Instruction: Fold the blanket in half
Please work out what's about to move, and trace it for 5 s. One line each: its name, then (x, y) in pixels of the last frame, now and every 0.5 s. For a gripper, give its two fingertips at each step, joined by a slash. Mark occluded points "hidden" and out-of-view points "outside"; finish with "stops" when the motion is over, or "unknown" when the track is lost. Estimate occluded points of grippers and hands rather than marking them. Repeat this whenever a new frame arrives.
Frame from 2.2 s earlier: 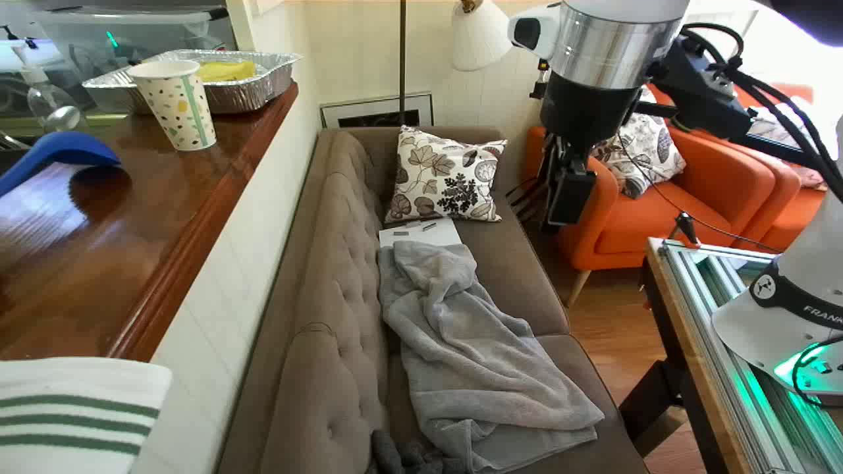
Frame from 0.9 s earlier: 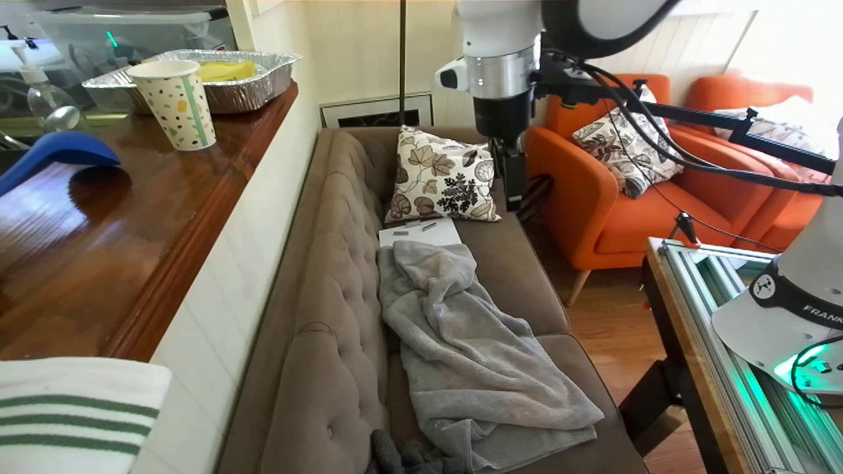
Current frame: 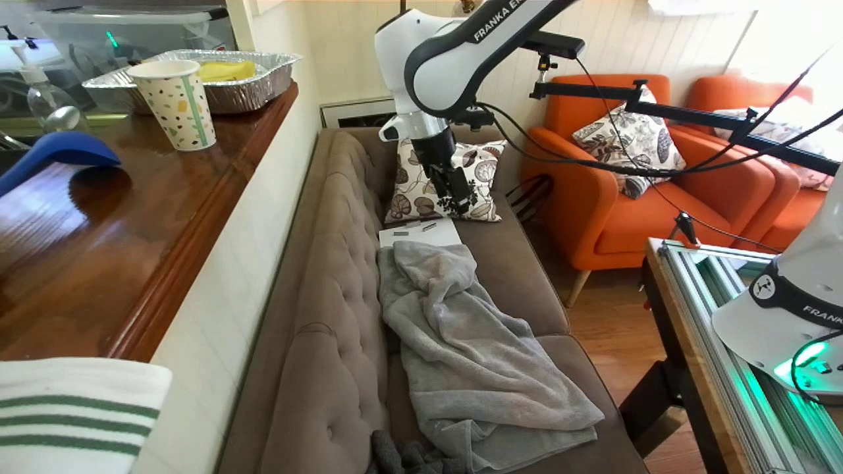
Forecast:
gripper: (444, 195)/(463, 211) (419, 180)/(428, 195) (420, 184)/(425, 195) (420, 188)/(424, 200) (430, 205)/(433, 217) (440, 222)/(440, 232) (428, 220)/(427, 234) (429, 228)/(426, 244) (441, 226)/(436, 242) (456, 233)/(451, 249) (452, 237)/(445, 252)

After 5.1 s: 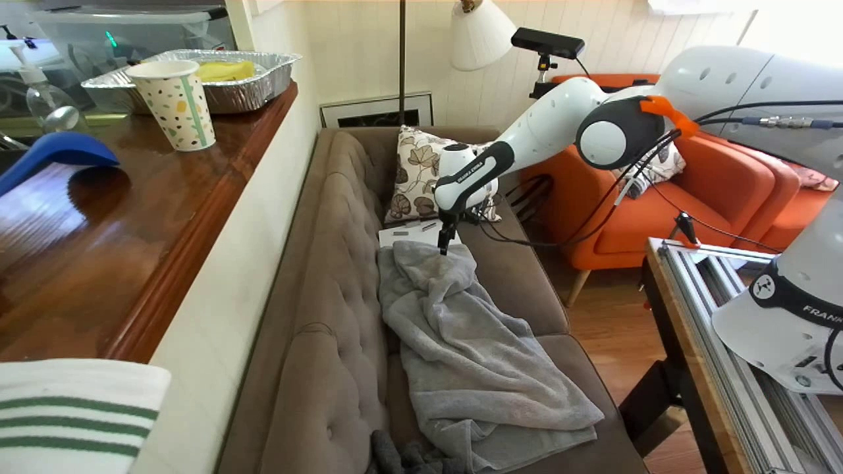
grey blanket: (474, 365) (474, 365) (474, 365) (475, 365) (475, 366) (476, 366) (481, 373) (485, 378) stops
gripper: (452, 238)/(445, 253) (460, 252)/(451, 264) (460, 267)/(456, 271) (455, 272)/(455, 273) (440, 270)/(439, 270) (452, 290)/(452, 291) (478, 320)/(478, 320) (538, 368)/(539, 369) (605, 420)/(624, 423) (517, 358)/(552, 366) (458, 260)/(479, 269)

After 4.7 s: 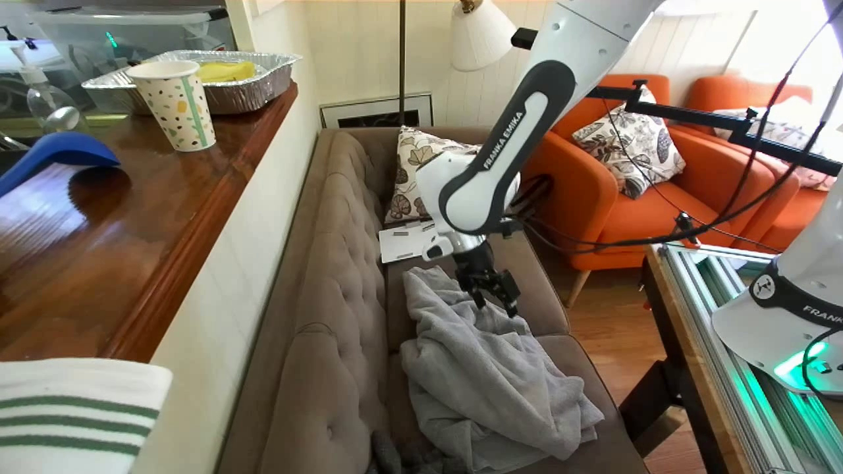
gripper: (485, 307)/(514, 316) (437, 238)/(452, 249) (423, 248)/(426, 263) (436, 266)/(431, 282) (438, 281)/(424, 293) (437, 287)/(416, 294) (443, 299)/(432, 303) (460, 298)/(456, 300) (464, 280)/(461, 282) (474, 273)/(472, 275) (499, 275)/(498, 276)

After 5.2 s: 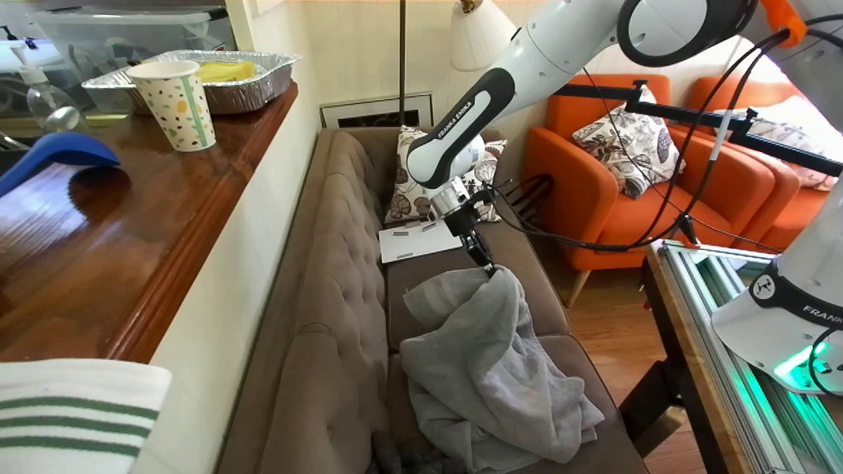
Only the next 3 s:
grey blanket: (489, 373) (494, 390) (497, 397) stops
gripper: (497, 275)/(497, 276) (523, 327)/(524, 329) (555, 358)/(558, 361) (557, 360)/(565, 365) (549, 316)/(572, 326) (539, 286)/(575, 292) (520, 269)/(561, 277)

